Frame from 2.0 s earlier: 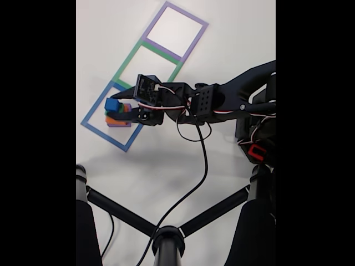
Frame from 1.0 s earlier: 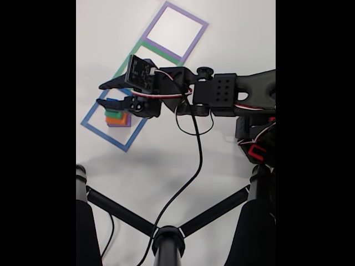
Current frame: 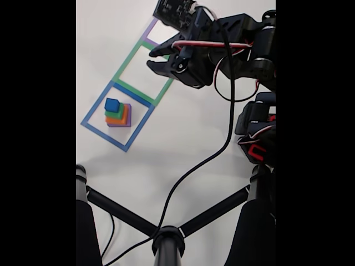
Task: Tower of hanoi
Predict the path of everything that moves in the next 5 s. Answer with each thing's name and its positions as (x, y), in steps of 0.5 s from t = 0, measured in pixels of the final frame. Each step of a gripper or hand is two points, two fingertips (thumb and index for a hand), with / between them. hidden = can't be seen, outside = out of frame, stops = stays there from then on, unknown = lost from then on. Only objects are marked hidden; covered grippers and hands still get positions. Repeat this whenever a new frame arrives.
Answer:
black robot gripper: (150, 54)/(148, 63) (173, 42)/(169, 49) (178, 45)/(174, 50) (185, 58)/(183, 59) (199, 69)/(197, 70) (203, 83)/(202, 84) (203, 84)/(202, 85) (200, 79)/(199, 80) (196, 82)/(195, 83) stops

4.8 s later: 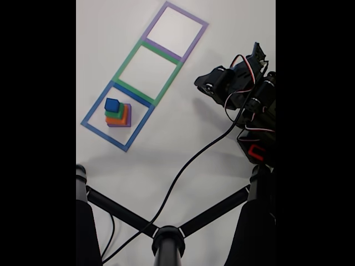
human hand: outside outside outside outside outside outside outside outside (203, 35)/(154, 18) (151, 99)/(111, 94) (130, 115)/(105, 114)

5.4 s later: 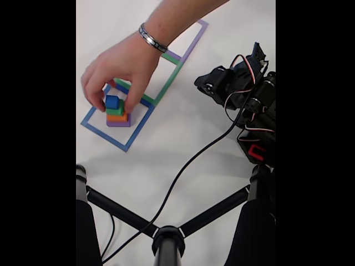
small blue cube: (112, 102) (113, 103) (114, 105) (114, 106) (113, 97) (151, 39) (178, 13) stops
green block: (115, 108) (115, 108) (115, 108) (115, 108) (114, 100) (152, 44) (178, 19) stops
orange block: (117, 111) (117, 111) (117, 111) (117, 112) (115, 104) (151, 51) (177, 26) stops
large purple block: (118, 115) (118, 115) (118, 115) (118, 115) (116, 109) (151, 57) (176, 32) stops
human hand: (128, 111)/(104, 110) (127, 111)/(105, 111) (131, 111)/(99, 109) (134, 112)/(97, 110) (132, 108)/(103, 107) (166, 59)/(139, 51) (190, 36)/(162, 22) outside outside outside outside

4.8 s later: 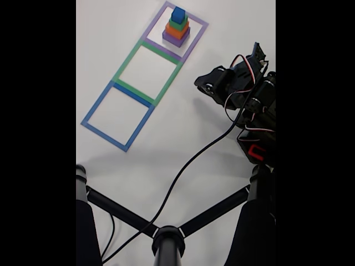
black robot gripper: (196, 83)/(195, 84) (196, 83)/(195, 84) (196, 83)/(195, 84) (196, 83)/(195, 84) (196, 83)/(195, 84) (195, 81)/(194, 82) (194, 70)/(192, 71) (194, 37)/(192, 38) (208, 16)/(205, 16) (235, 14)/(226, 20) (241, 6)/(221, 16)

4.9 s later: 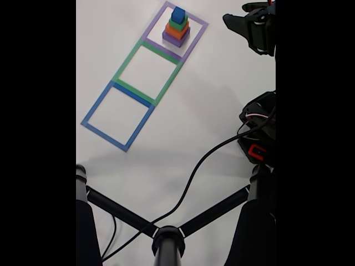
small blue cube: (178, 15) (178, 15) (178, 15) (178, 15) (178, 15) (178, 15) (178, 15) (178, 15) (178, 15) (179, 12) (178, 5)
black robot gripper: (243, 7)/(224, 18) (225, 6)/(204, 18) (203, 14)/(179, 28) (196, 13)/(172, 27) (193, 11)/(169, 26) (190, 7)/(166, 22) (188, 9)/(164, 23) (184, 9)/(162, 24) (183, 8)/(165, 19) (182, 7)/(171, 14) (182, 2)/(170, 7)

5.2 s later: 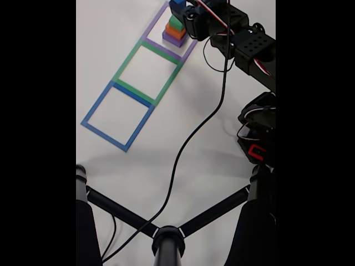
small blue cube: (178, 2) hidden (203, 25) (188, 38) (174, 40) (164, 42) (160, 50) (155, 64) (150, 66) (150, 69) (150, 69)
black robot gripper: (182, 0)/(170, 4) (199, 5)/(186, 10) (205, 20)/(194, 32) (190, 33)/(180, 45) (177, 34)/(167, 45) (168, 36)/(158, 47) (163, 43)/(153, 54) (157, 57)/(149, 68) (152, 60)/(144, 70) (151, 62)/(142, 75) (150, 62)/(139, 78)

